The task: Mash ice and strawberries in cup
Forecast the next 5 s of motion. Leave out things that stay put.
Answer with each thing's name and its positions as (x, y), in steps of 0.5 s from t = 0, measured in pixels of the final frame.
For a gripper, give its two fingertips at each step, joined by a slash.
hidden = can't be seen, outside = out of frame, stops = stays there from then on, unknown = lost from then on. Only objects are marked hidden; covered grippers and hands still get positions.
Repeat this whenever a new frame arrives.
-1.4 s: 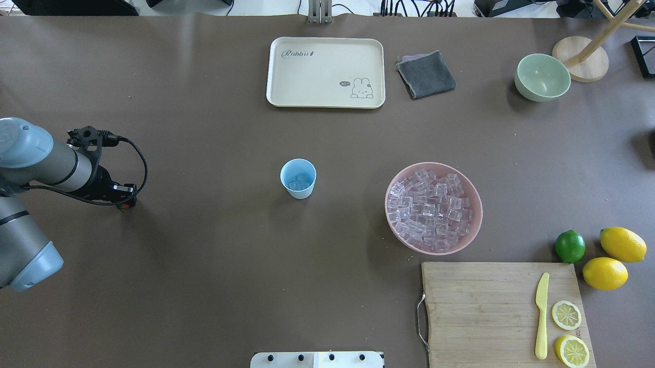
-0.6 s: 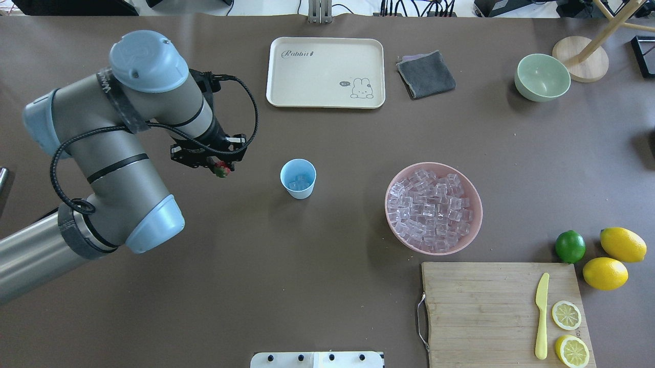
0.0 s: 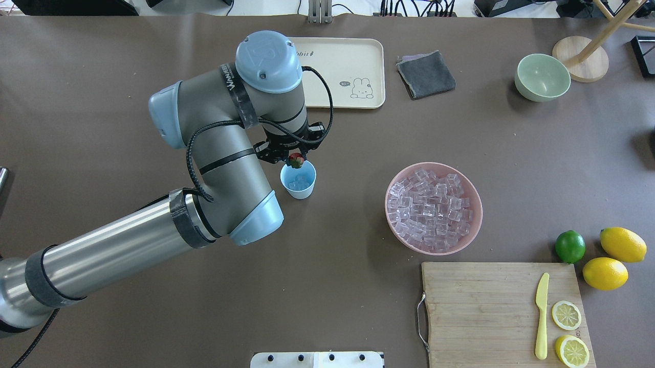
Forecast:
red strawberry: (296, 159) (295, 166) (293, 172) stops
robot's left gripper: (288, 162)/(302, 157) (295, 160)/(308, 155) (283, 165)/(297, 160) (267, 171)/(300, 158) (227, 181)/(266, 170) (129, 185)/(170, 184) (20, 179)/(58, 181) outside outside outside outside/(4, 193)

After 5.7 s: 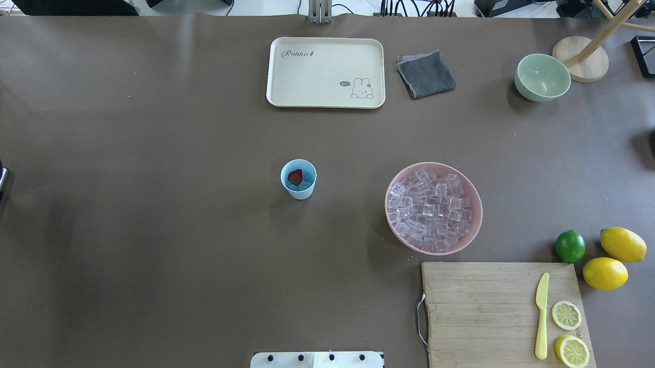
steel muddler with black tip: (2, 181) (7, 188) (49, 143) (101, 92) (174, 52) (252, 73) (283, 89) (288, 100) (291, 130) (293, 138) (293, 128)
robot's left gripper: outside outside/(9, 189) (52, 127)/(62, 130) (119, 44)/(130, 46) (177, 30)/(188, 32) (249, 58)/(261, 63) (277, 73)/(289, 78) (285, 96)/(296, 101) (287, 123)/(297, 128) (287, 124)/(297, 129) (288, 112)/(300, 118)

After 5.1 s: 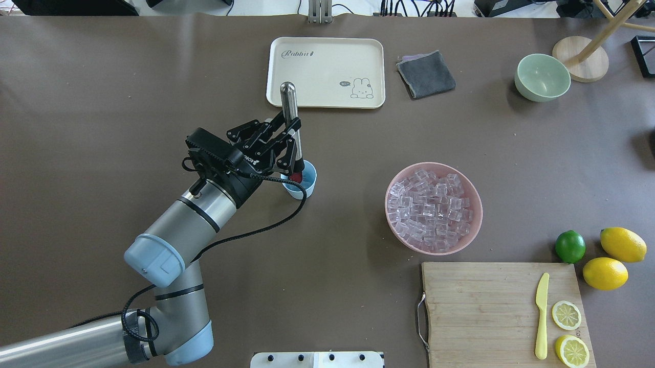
steel muddler with black tip: (293, 127) (290, 138) (288, 144) (290, 138) (288, 128) (250, 116) (165, 106) hidden hidden hidden hidden
robot's left gripper: (287, 114)/(298, 120) (284, 128)/(294, 134) (281, 134)/(292, 140) (284, 135)/(294, 141) (283, 113)/(294, 119) (222, 108)/(232, 113) (114, 87)/(123, 89) (16, 159)/(26, 157) outside outside outside

